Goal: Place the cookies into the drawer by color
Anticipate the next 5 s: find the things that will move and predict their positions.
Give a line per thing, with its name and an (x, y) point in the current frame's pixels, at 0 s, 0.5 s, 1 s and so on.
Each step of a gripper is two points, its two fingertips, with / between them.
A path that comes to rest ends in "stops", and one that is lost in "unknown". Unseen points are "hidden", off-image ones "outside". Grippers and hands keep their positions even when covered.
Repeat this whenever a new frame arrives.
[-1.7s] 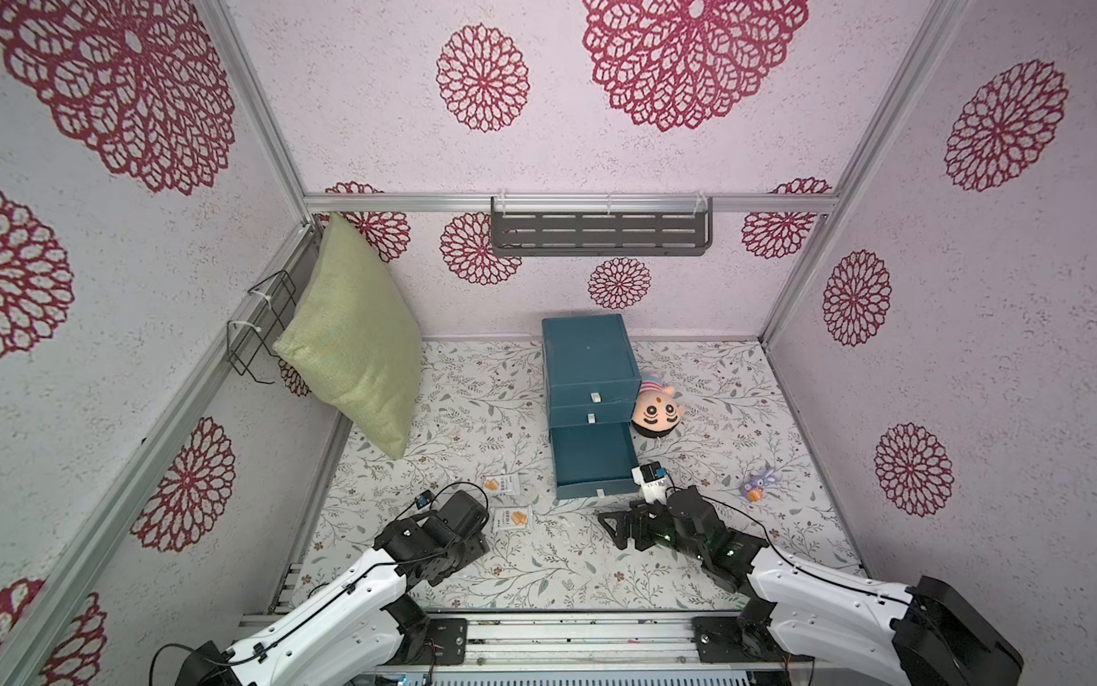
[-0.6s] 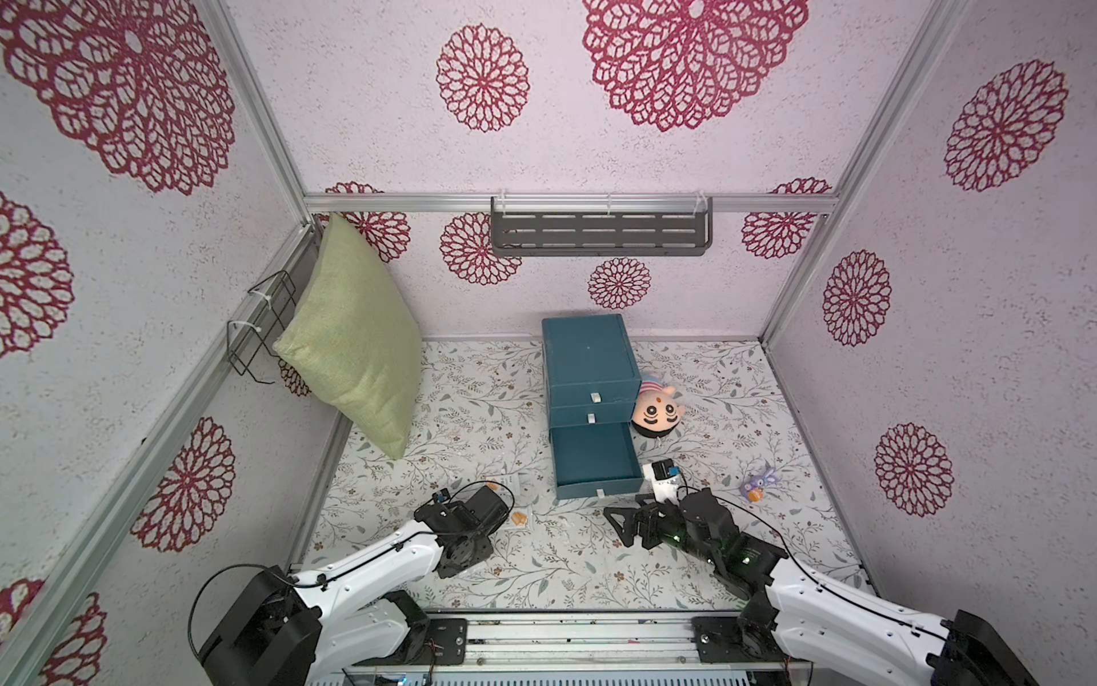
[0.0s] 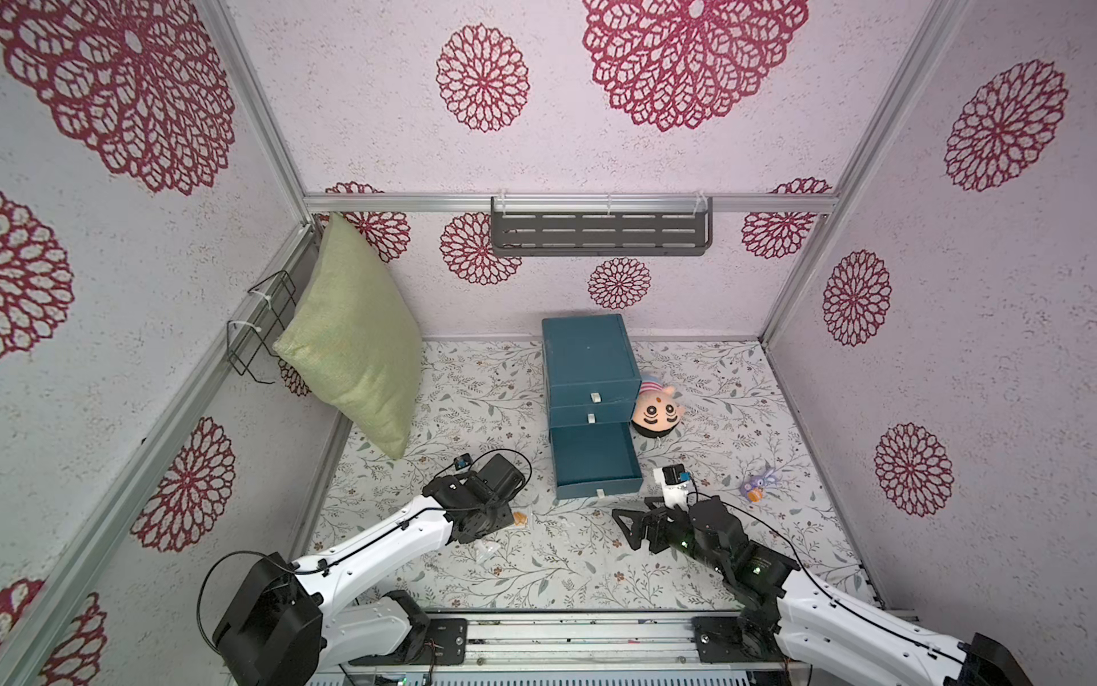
white and orange cookie packet: hidden hidden hidden (482, 532) (531, 488) (566, 470) (579, 467) stops
robot's left gripper: (478, 524)/(502, 513) (458, 560)/(491, 544) (472, 547)/(489, 539) (483, 526)/(499, 518) (527, 472)/(544, 466) (568, 447)/(588, 443) (540, 457)/(584, 449) (501, 487)/(543, 477) (514, 501)/(553, 491) (522, 528)/(561, 519) (517, 547)/(556, 535)
robot's right gripper: (613, 514)/(645, 502) (614, 515)/(646, 503) (614, 513)/(646, 502) (615, 513)/(647, 502) (618, 518)/(650, 508) (619, 519)/(650, 510) (616, 525)/(645, 515) (607, 530)/(634, 516) (607, 530)/(634, 515) (605, 533)/(631, 518) (597, 544)/(622, 527)

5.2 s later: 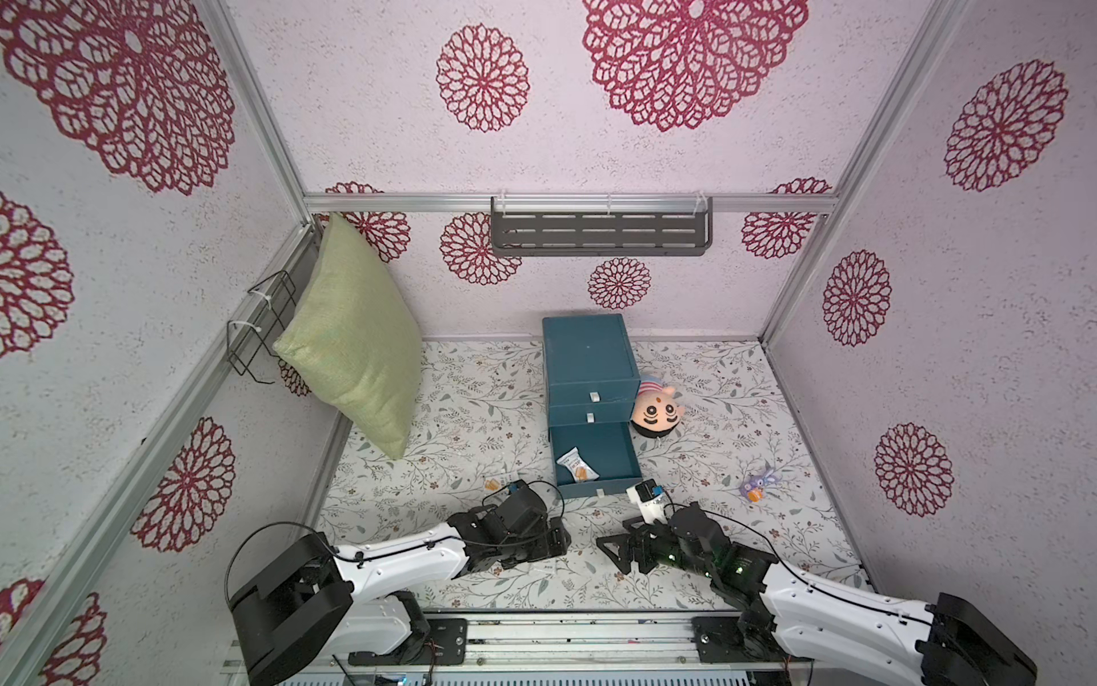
white and orange cookie packet: hidden hidden (573, 549) (573, 549) (573, 549) (574, 542) (581, 487) (605, 449) (610, 448) (610, 461) (610, 461)
robot's left gripper: (532, 553)/(570, 542) (546, 558)/(587, 549) (485, 528)/(524, 509) (468, 527)/(507, 506) (463, 526)/(502, 504) (462, 526)/(501, 504) (461, 524)/(499, 501) (461, 524)/(500, 502) (463, 498)/(503, 479) (489, 459)/(514, 448) (499, 465)/(520, 457)
robot's right gripper: (597, 543)/(623, 526) (601, 542)/(627, 526) (576, 558)/(604, 530) (563, 569)/(587, 541) (566, 564)/(586, 541) (569, 556)/(584, 540) (577, 504)/(594, 493) (604, 455)/(621, 449) (602, 450)/(627, 441) (612, 452)/(636, 442) (612, 468)/(640, 455)

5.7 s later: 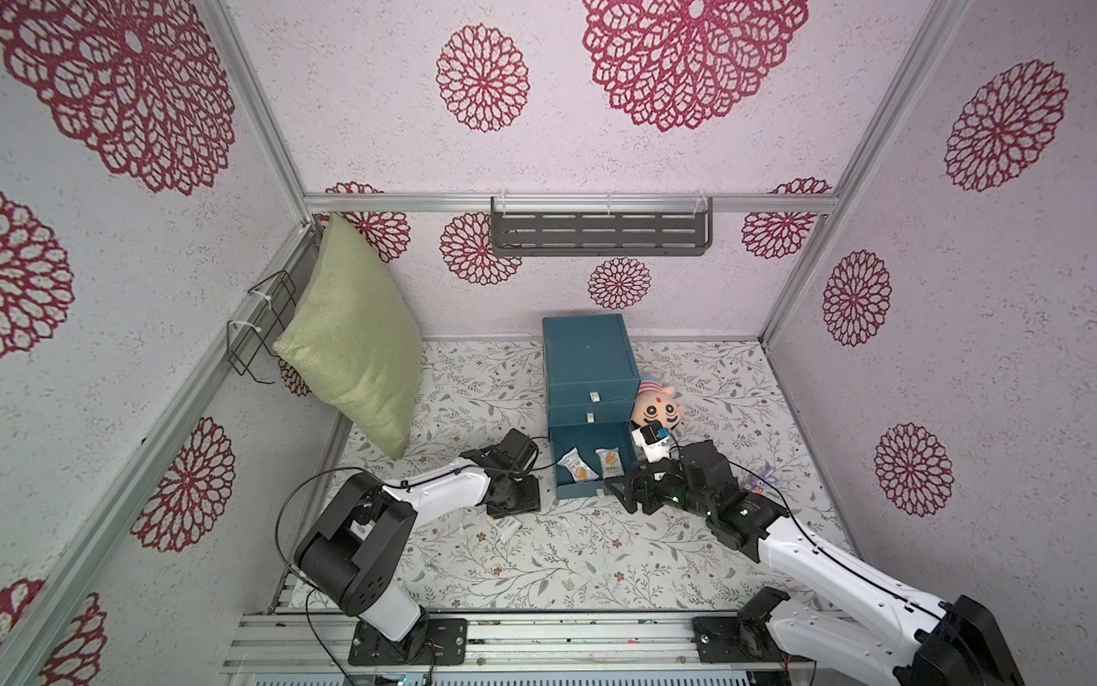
white and orange cookie packet: hidden (500, 523) (499, 523) (506, 528) (511, 532) hidden (506, 530) (515, 526) (553, 483) (598, 449) (612, 452)
robot's left gripper: (516, 510)/(540, 506) (486, 489)/(514, 479) (487, 499)/(512, 486) (495, 524)/(520, 511) (456, 517)/(492, 492) (435, 515)/(470, 485) (434, 516)/(468, 486) (434, 516)/(468, 485) (433, 515)/(467, 485) (436, 515)/(469, 485) (444, 513)/(479, 484)
robot's right gripper: (605, 482)/(631, 467) (589, 500)/(613, 480) (570, 524)/(595, 500) (564, 532)/(589, 507) (531, 537)/(557, 504) (506, 552)/(529, 513) (502, 550)/(514, 527) (510, 546)/(521, 528) (542, 498)/(556, 483) (597, 463)/(614, 454) (610, 453)/(627, 447)

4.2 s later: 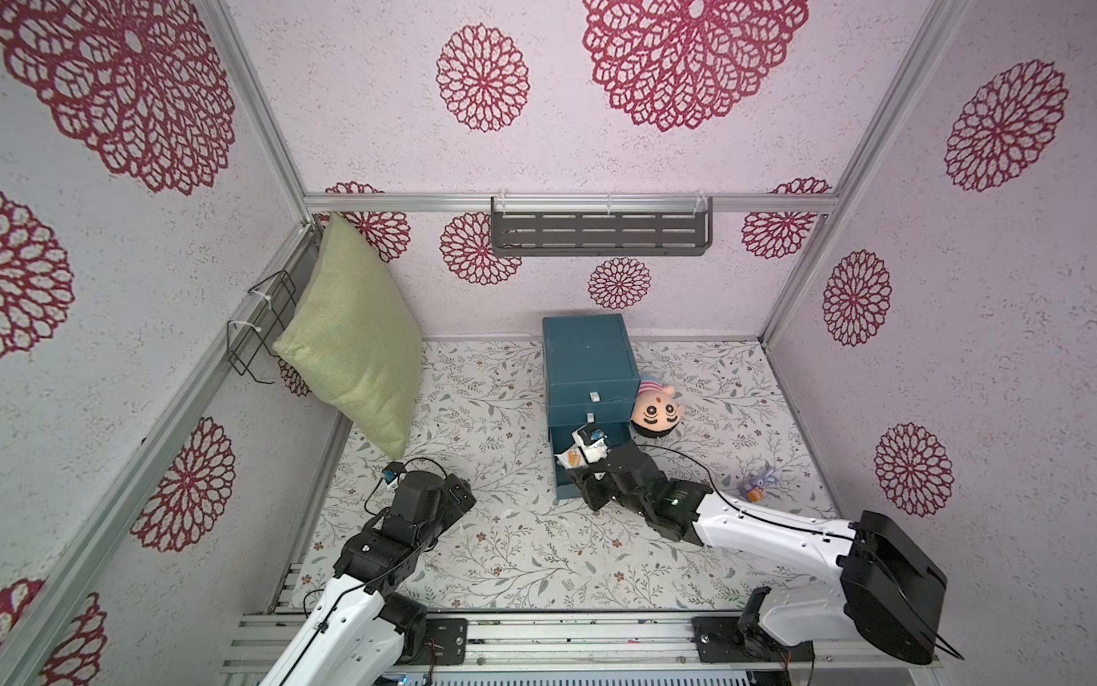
white and orange cookie packet: (578, 465) (578, 465) (578, 465) (578, 465) (578, 465) (578, 465) (578, 465) (578, 465) (575, 456) (572, 436) hidden
white and orange cookie packet: hidden (610, 461) (610, 461) (610, 461) (610, 461) (610, 461) (610, 461) (610, 461) (608, 451) (604, 434) hidden
white and orange cookie packet: (574, 456) (614, 444) (611, 457) (610, 460) (610, 460) (610, 460) (610, 460) (610, 460) (608, 450) (604, 432) hidden
teal drawer: (595, 460) (595, 460) (595, 460) (595, 460) (595, 460) (595, 460) (595, 460) (595, 460) (592, 448) (589, 429) (587, 414)
robot's left gripper: (433, 515)/(467, 485) (438, 515)/(472, 485) (447, 509)/(481, 481) (453, 500)/(486, 472) (461, 463)/(496, 439) (487, 384)/(526, 365) (511, 371)/(549, 357) (522, 380)/(559, 367) stops
robot's right gripper: (568, 473)/(584, 461) (608, 456)/(624, 449) (604, 452)/(630, 444) (607, 456)/(641, 445) (620, 496)/(650, 486) (622, 517)/(648, 510) (619, 523)/(645, 517) (614, 518)/(636, 514) (613, 483)/(624, 483) (605, 454)/(616, 456) (601, 436)/(611, 441)

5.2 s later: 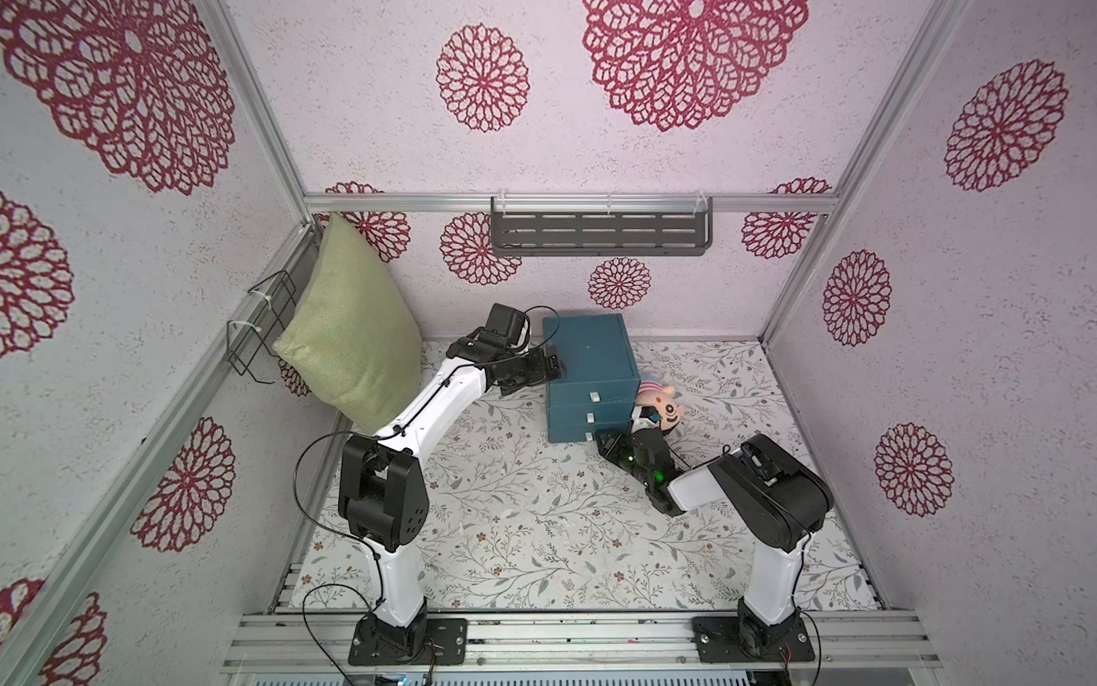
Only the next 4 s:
robot's left gripper: (527, 382)/(565, 370) (525, 386)/(564, 375) (484, 398)/(527, 386) (441, 441)/(486, 430) (405, 439)/(448, 427) (377, 443)/(419, 429) (391, 434)/(432, 428) (389, 424)/(431, 418) unknown
robot's right gripper: (598, 431)/(607, 437) (605, 435)/(619, 444) (631, 447)/(666, 450) (675, 455)/(721, 453) (724, 446)/(770, 459) (715, 437)/(760, 446) (705, 427)/(749, 430) (702, 429)/(746, 432) unknown

